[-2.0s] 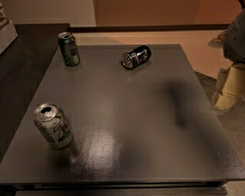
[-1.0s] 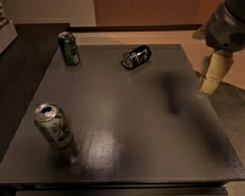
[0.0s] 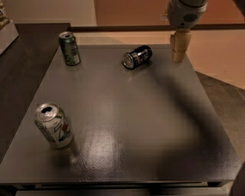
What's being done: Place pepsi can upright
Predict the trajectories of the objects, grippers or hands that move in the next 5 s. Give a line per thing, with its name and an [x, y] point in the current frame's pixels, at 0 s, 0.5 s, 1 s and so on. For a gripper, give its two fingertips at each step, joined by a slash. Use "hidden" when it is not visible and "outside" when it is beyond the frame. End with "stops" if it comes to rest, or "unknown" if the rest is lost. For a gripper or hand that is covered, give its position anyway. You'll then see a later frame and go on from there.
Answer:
dark blue Pepsi can: [137, 57] [137, 57] [137, 57] [137, 57] [137, 57] [137, 57] [137, 57] [137, 57] [138, 58] [138, 51] [138, 46]
robot gripper with tan fingers: [176, 65]/[161, 17] [167, 62]/[148, 17] [162, 63]/[137, 24] [159, 65]/[129, 31] [157, 66]/[124, 38] [156, 67]/[123, 41] [156, 67]/[123, 42] [151, 67]/[127, 49] [145, 65]/[131, 52] [146, 59]/[131, 45] [146, 54]/[131, 39]

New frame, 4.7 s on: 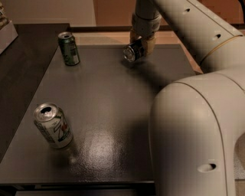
dark blue Pepsi can: [138, 49] [138, 44] [140, 46] stops
robot gripper with tan fingers: [146, 57]/[131, 42] [146, 53]/[131, 37] [149, 55]/[132, 39] [148, 53]/[131, 36] [148, 52]/[132, 35] [149, 51]/[132, 36] [148, 47]/[132, 38] [145, 44]/[131, 40] [142, 42]/[130, 42] [140, 41]/[130, 45] [140, 41]/[129, 45]

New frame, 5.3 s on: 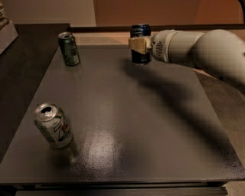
dark blue Pepsi can: [141, 44] [140, 46] [139, 49] [138, 51] [137, 54] [136, 55] [136, 57] [135, 58] [134, 59] [135, 60] [133, 63]
robot gripper with tan fingers: [140, 41]/[129, 44] [139, 41]/[129, 47] [139, 42]/[128, 51] [139, 44]/[127, 55] [139, 46]/[126, 59] [139, 46]/[126, 60] [138, 47]/[126, 61] [137, 49]/[125, 61] [136, 51]/[124, 61] [137, 52]/[125, 62] [136, 54]/[124, 65]

